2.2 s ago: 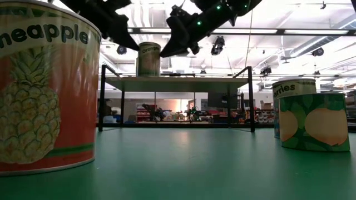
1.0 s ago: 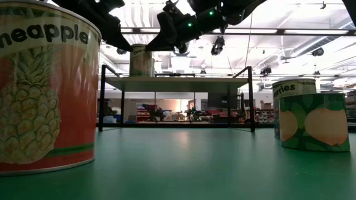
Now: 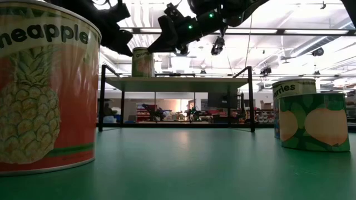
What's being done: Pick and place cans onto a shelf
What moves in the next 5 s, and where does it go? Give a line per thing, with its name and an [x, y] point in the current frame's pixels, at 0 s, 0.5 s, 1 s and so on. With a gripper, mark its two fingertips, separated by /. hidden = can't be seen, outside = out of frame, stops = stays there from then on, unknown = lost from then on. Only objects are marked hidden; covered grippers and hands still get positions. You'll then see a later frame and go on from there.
robot's left gripper: [131, 53]/[131, 53] [128, 48]/[128, 48] [122, 40]/[122, 40] [122, 41]/[122, 41] [126, 56]/[126, 56] [130, 60]/[130, 60] [132, 63]/[132, 63] [134, 50]/[134, 50] [131, 25]/[131, 25] stops
robot's right gripper: [149, 50]/[150, 50] [150, 52]/[151, 52] [157, 73]/[158, 73] [152, 75]/[153, 75] [160, 62]/[161, 62] [161, 55]/[162, 56] [162, 57]/[162, 57] [178, 69]/[179, 70] [250, 59]/[250, 60] [292, 57]/[284, 63] [315, 87]/[300, 85]

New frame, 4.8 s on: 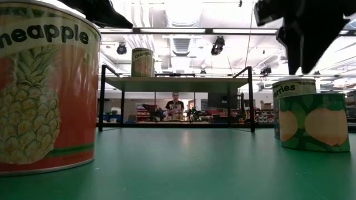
blue cherries can: [295, 109] [295, 109] [286, 106] [235, 55] [205, 51] [184, 63] [191, 63] [197, 64] [198, 63] [192, 64] [188, 65]
robot's left gripper: [132, 26]/[132, 26] [132, 25]/[132, 25] [133, 24]/[133, 24] [135, 20]/[135, 20] stops
robot's right gripper: [307, 75]/[294, 77] [308, 101]/[295, 97] [291, 97]/[283, 93] [230, 35]/[230, 41] [189, 36]/[194, 37] [183, 59]/[187, 59] [183, 48]/[188, 48] [186, 30]/[190, 33] [208, 52]/[210, 53] [202, 60]/[205, 58] [196, 59]/[197, 59]

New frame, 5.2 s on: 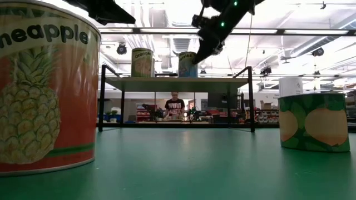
blue cherries can: [188, 65] [187, 67] [186, 67] [186, 67] [186, 67] [186, 67] [186, 67] [184, 67] [182, 67] [180, 67] [177, 66]
robot's left gripper: [134, 21]/[134, 21] [134, 21]/[134, 21] [139, 16]/[139, 16] [155, 2]/[155, 2] [176, 23]/[176, 23] [182, 40]/[182, 40] [186, 53]/[186, 53] [184, 58]/[184, 58] [179, 57]/[179, 57] [180, 55]/[180, 55] [176, 59]/[176, 59]
robot's right gripper: [195, 64]/[195, 64] [188, 69]/[188, 69] [183, 62]/[183, 62] [195, 20]/[195, 20] [205, 14]/[205, 14] [214, 20]/[214, 20] [221, 27]/[221, 27] [222, 29]/[222, 29] [222, 31]/[222, 31] stops

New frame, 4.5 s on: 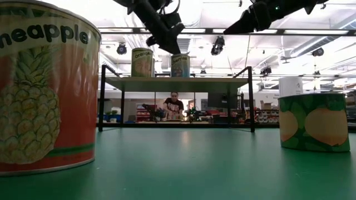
blue cherries can: [180, 67] [177, 66] [174, 66] stops
robot's left gripper: [180, 55]/[180, 55] [176, 59]/[176, 59] [165, 50]/[165, 50] [147, 55]/[147, 55] [145, 58]/[145, 58] [145, 57]/[145, 57] [143, 57]/[143, 57] [142, 54]/[142, 54] [151, 35]/[151, 35] [156, 6]/[156, 6] [131, 2]/[131, 2]
robot's right gripper: [223, 33]/[223, 33] [223, 33]/[223, 33] [223, 34]/[223, 34] [223, 34]/[223, 34] [223, 34]/[223, 34] [223, 34]/[223, 34] [224, 34]/[224, 34] [224, 34]/[224, 34] [224, 34]/[224, 34] [223, 32]/[223, 32] [208, 42]/[208, 42]

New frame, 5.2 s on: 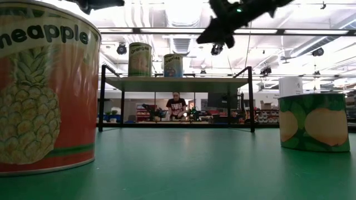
blue cherries can: [173, 66] [173, 66] [174, 66] [169, 63] [166, 60] stops
robot's left gripper: [123, 2]/[123, 2] outside [116, 2]/[116, 2] [115, 3]/[115, 3] [115, 3]/[115, 3] [115, 3]/[115, 3] [115, 4]/[115, 4] [115, 3]/[115, 3] outside stops
robot's right gripper: [196, 41]/[196, 42] [177, 46]/[178, 46] [171, 60]/[171, 60] [165, 57]/[166, 57] [162, 54]/[162, 54] [164, 49]/[164, 49] [153, 26]/[153, 27] [132, 19]/[132, 20] [97, 48]/[97, 48] [82, 50]/[82, 50] [77, 47]/[78, 47]

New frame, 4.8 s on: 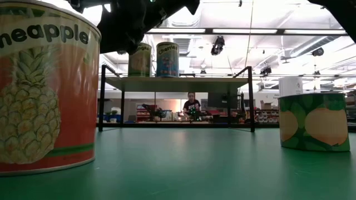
red pineapple can: hidden hidden hidden hidden [99, 67] [142, 30] [188, 18] [200, 35] [191, 57] [188, 65] [188, 67]
robot's right gripper: [82, 51]/[82, 51] [68, 41]/[69, 43] [66, 72]/[68, 72] [67, 73]/[67, 73] [93, 39]/[93, 39] outside outside [199, 17]/[199, 17] [188, 43]/[188, 43] [185, 55]/[185, 55] [185, 50]/[186, 51]

